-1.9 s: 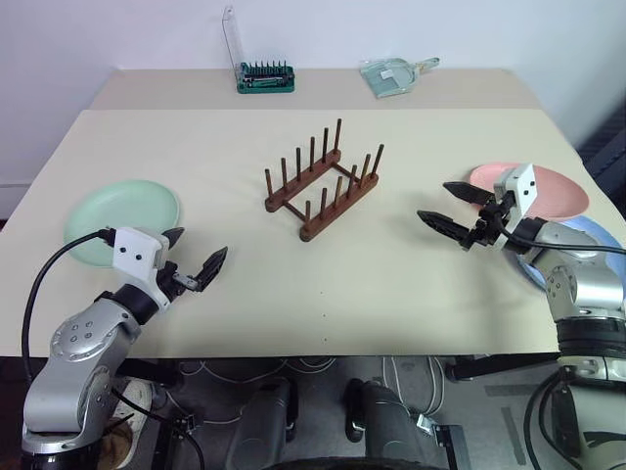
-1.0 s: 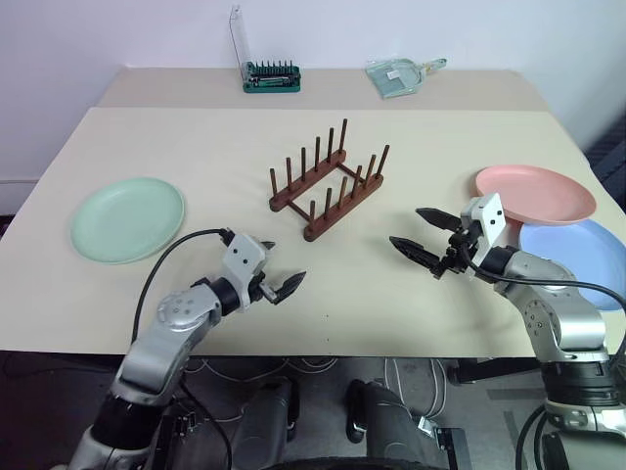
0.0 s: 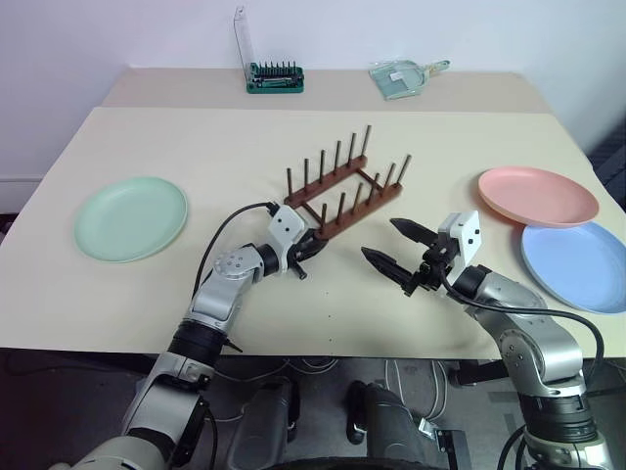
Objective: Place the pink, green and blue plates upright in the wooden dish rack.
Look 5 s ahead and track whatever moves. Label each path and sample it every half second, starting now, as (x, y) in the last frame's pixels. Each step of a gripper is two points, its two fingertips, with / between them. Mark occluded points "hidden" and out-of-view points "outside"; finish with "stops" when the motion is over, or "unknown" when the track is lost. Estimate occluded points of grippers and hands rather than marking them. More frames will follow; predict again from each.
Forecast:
wooden dish rack: (346, 187) (372, 222) (374, 228) (377, 232) (376, 228) (376, 224) stops
pink plate: (534, 194) (534, 194) (534, 194) (534, 194) (534, 194) (534, 194) (534, 194) (534, 190) (535, 186) (527, 177) (503, 167)
left gripper: (315, 229)/(328, 241) (326, 258)/(334, 273) (316, 273)/(321, 282) (318, 290)/(321, 297) (318, 282)/(321, 288) (318, 274)/(322, 280) (317, 274)/(321, 280) (323, 272)/(327, 278) (330, 270)/(334, 276) (333, 267)/(337, 274) (333, 262)/(336, 268)
right gripper: (389, 219)/(361, 248) (423, 261)/(396, 292) (424, 270)/(411, 285) (426, 273)/(424, 278) (429, 269)/(425, 275) (431, 264)/(426, 272) (452, 249)/(438, 268) (469, 231)/(461, 246) (486, 214)/(483, 225) (495, 195)/(495, 203) (493, 169)/(490, 174)

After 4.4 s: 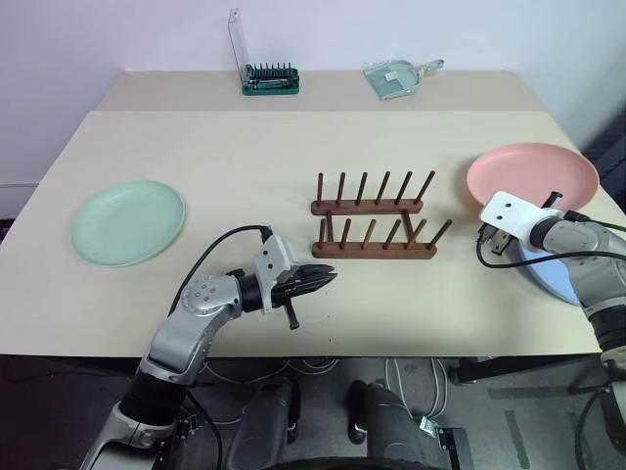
pink plate: (532, 179) (508, 169) (483, 159) (463, 156) (455, 177) (444, 188) stops
green plate: (128, 221) (128, 221) (128, 221) (128, 221) (128, 221) (128, 221) (129, 222) (135, 224) (141, 225) (191, 157) (269, 103)
left gripper: (334, 268)/(337, 275) (333, 263)/(336, 270) (332, 258)/(335, 264) (332, 254)/(335, 259) (330, 254)/(333, 259) (301, 235)/(305, 240) (215, 196)/(225, 202) (165, 216)/(173, 222) (116, 237)/(121, 243) (132, 158)/(138, 158) (198, 89)/(208, 85)
right gripper: (495, 201)/(496, 209) (493, 174)/(491, 180) (491, 148)/(487, 151) (490, 128)/(483, 130) (506, 119)/(497, 119) (486, 112)/(468, 136) (387, 175)/(371, 232) (373, 187)/(357, 242) (359, 200)/(344, 252) (340, 174)/(323, 231) (313, 151)/(302, 210)

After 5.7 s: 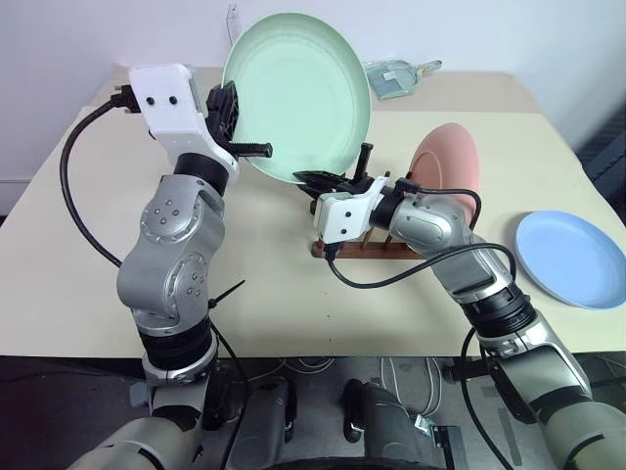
green plate: (296, 98) (297, 98) (342, 37) (382, 113) (389, 158) (389, 180) (393, 185) (401, 179) (393, 186) stops
blue plate: (577, 261) (577, 261) (577, 261) (577, 261) (577, 261) (577, 261) (577, 261) (577, 261) (577, 261) (577, 259) (586, 215)
left gripper: (221, 85)/(233, 81) (80, 52)/(130, 11) (139, 145)/(194, 150) (250, 211)/(286, 237) (277, 226)/(310, 257) (279, 226)/(311, 258) (280, 226)/(312, 258) (287, 227)/(319, 261) (297, 228)/(327, 262) stops
right gripper: (292, 173)/(297, 184) (292, 167)/(295, 177) (357, 91)/(334, 100) (399, 128)/(379, 129) (405, 158)/(388, 157) (406, 169)/(382, 167) (428, 156)/(388, 163) (474, 104)/(437, 147) (482, 127)/(448, 168) (560, 191)/(526, 218) (557, 239)/(538, 252)

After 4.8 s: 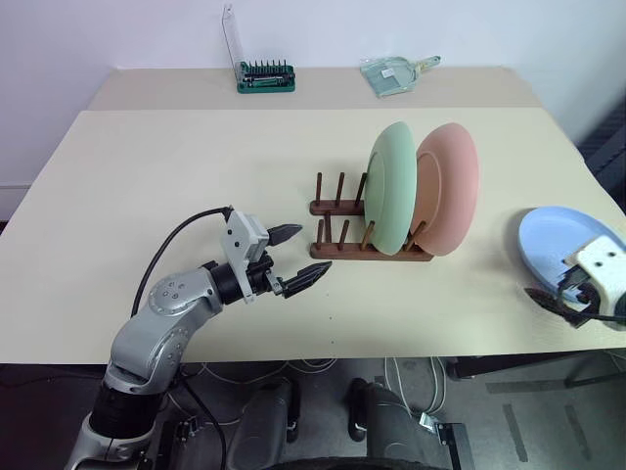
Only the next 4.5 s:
blue plate: (576, 256) (601, 154) (526, 62) (368, 55) (329, 127) (339, 143) (341, 171) (337, 186) stops
left gripper: (302, 227)/(333, 262) (299, 233)/(327, 269) (295, 235)/(323, 269) (283, 228)/(313, 260) (266, 222)/(297, 252) (263, 221)/(295, 251) (262, 221)/(294, 252) (262, 223)/(293, 253) (260, 224)/(292, 254) (235, 234)/(267, 259)
right gripper: (548, 274)/(524, 289) (570, 187)/(558, 198) (524, 92)/(504, 101) (407, 63)/(371, 68) (356, 121)/(331, 121) (361, 130)/(338, 129) (356, 138)/(337, 138) (356, 139)/(331, 138) (458, 95)/(421, 116) (541, 157)/(500, 180)

